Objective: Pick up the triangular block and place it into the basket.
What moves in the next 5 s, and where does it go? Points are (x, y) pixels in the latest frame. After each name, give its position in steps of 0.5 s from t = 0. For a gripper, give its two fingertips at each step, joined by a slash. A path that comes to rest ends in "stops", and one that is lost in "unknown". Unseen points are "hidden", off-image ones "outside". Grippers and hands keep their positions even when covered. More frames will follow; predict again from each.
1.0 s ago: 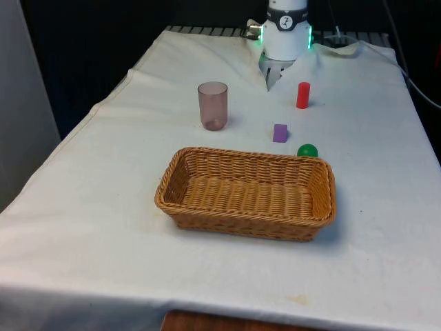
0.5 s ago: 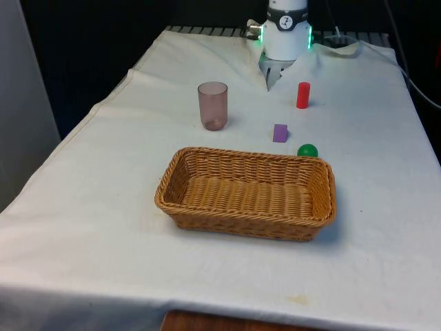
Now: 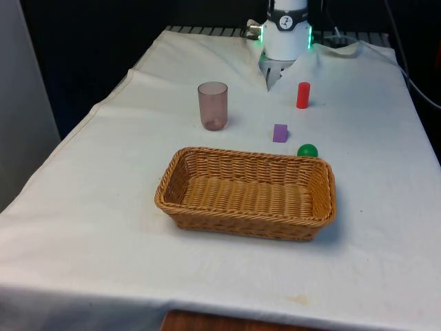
black two-finger gripper: (271, 12)/(322, 12) (273, 31)/(322, 32) (275, 49)/(322, 52) (271, 67)/(317, 70) (267, 84)/(311, 88) (263, 101)/(305, 105) (260, 111)/(302, 115) (259, 120)/(300, 125) (256, 123)/(297, 128) (254, 127)/(291, 132) (261, 132)/(281, 135)

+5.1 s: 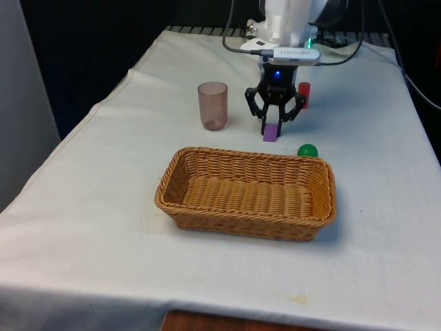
purple triangular block: (270, 132) (271, 119) (274, 101) (267, 88) (255, 92) (248, 108) (241, 124) (236, 142) (240, 167) (239, 187) (229, 197)
black two-finger gripper: (263, 133)/(278, 136) (263, 120)/(280, 122) (265, 102)/(283, 104) (258, 90)/(276, 92) (245, 94)/(265, 97) (238, 110)/(258, 113) (231, 125)/(252, 129) (226, 143)/(247, 147) (230, 168)/(250, 172) (229, 185)/(254, 191) (217, 180)/(268, 191)

